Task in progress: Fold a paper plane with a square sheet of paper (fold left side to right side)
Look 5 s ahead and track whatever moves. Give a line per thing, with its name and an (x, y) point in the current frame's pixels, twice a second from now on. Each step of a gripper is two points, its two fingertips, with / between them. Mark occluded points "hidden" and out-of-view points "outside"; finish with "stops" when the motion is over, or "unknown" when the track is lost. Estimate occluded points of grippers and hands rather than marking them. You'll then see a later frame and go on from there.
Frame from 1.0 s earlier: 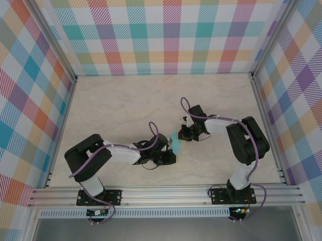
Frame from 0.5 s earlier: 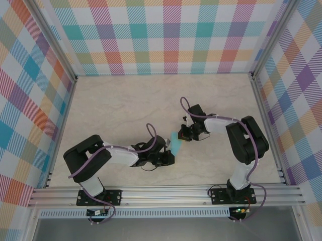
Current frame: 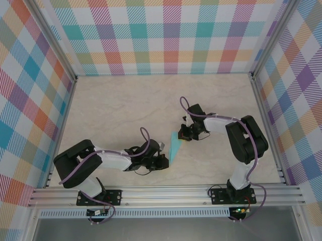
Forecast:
teal paper plane: (177, 143) (177, 143) (177, 142) (178, 142) (178, 141) (178, 141) (178, 141) (183, 145) stops
robot's left gripper: (168, 166)/(169, 165) (176, 154)/(177, 154) (175, 160)/(175, 160) (170, 165)/(170, 165) (149, 143)/(156, 143) (139, 139)/(149, 139) (135, 138)/(145, 138) (130, 138)/(141, 137) (128, 135)/(147, 134) stops
robot's right gripper: (179, 139)/(179, 139) (179, 139)/(179, 139) (180, 139)/(180, 139) (178, 137)/(181, 138) (179, 124)/(192, 125) (179, 143)/(185, 144) (178, 141)/(178, 141) (189, 147)/(192, 148) (186, 143)/(194, 143) (181, 153)/(188, 154) (178, 154)/(183, 154)

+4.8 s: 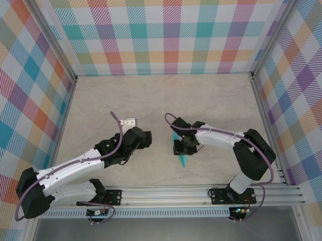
teal paper plane: (183, 146) (184, 145) (184, 145) (182, 139) (180, 132) (178, 124) (176, 116) stops
robot's left gripper: (127, 134)/(146, 133) (127, 135)/(146, 134) (126, 135)/(146, 134) (126, 136)/(145, 135) (125, 136)/(144, 136) (125, 137)/(144, 137) (125, 137)/(144, 137) (124, 137)/(144, 138) (120, 135)/(139, 134) (94, 124)/(111, 116) (92, 130)/(110, 125)
robot's right gripper: (177, 153)/(183, 153) (178, 151)/(186, 151) (181, 153)/(186, 152) (181, 149)/(181, 149) (176, 119)/(176, 119) (175, 122)/(176, 122) (174, 122)/(176, 122) (173, 122)/(177, 122) (172, 117)/(181, 116) (209, 121)/(228, 123) (220, 125)/(237, 128)

